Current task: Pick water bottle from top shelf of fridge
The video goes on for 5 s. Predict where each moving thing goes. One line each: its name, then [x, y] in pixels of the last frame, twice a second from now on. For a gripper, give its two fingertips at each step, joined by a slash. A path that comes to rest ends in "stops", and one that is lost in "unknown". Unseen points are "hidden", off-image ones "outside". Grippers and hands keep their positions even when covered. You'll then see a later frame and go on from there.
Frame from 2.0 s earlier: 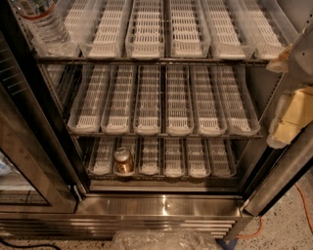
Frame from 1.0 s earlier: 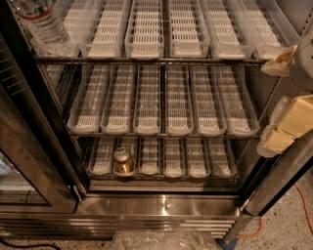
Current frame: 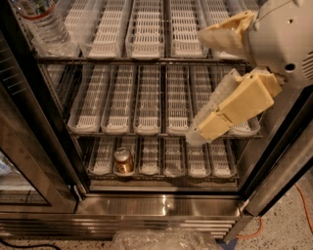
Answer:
robot gripper: [190, 142]/[199, 35] [180, 138]/[190, 34] [149, 127]/[165, 34] [116, 129]/[139, 45] [90, 127]/[120, 47] [73, 125]/[110, 45] [65, 127]/[109, 49] [53, 129]/[111, 59] [28, 127]/[93, 57] [24, 119]/[92, 50] [23, 112]/[91, 41]

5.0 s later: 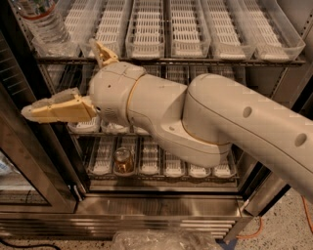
robot gripper: [23, 112]/[91, 41] [19, 106]/[88, 37] [14, 98]/[84, 29] [11, 91]/[83, 23] [12, 88]/[85, 21] [13, 85]/[82, 22] [20, 74]/[72, 28] [29, 60]/[57, 35] [24, 64]/[61, 32] [25, 61]/[57, 32] [22, 59]/[54, 30]

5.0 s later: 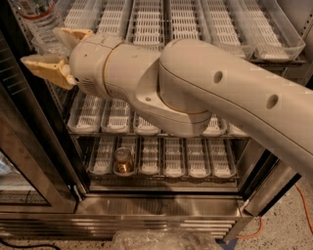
robot gripper: [22, 59]/[54, 30] [27, 57]/[67, 26] [35, 50]/[74, 23] [39, 42]/[72, 17] [36, 37]/[67, 12] [28, 32]/[59, 7] [19, 27]/[51, 2] [14, 26]/[46, 1] [16, 24]/[45, 2] [16, 24]/[45, 2] [19, 23]/[50, 2]

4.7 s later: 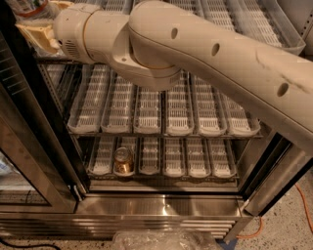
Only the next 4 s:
clear plastic water bottle: [37, 18] [42, 16] [46, 15] [51, 15] [54, 20] [58, 25] [61, 45] [71, 75] [91, 108]
robot gripper: [16, 24]/[45, 2] [21, 23]/[53, 2] [26, 22]/[61, 1] [29, 24]/[67, 2] [31, 32]/[72, 8] [33, 41]/[76, 14] [33, 67]/[80, 35] [42, 102]/[88, 66] [66, 137]/[107, 99]

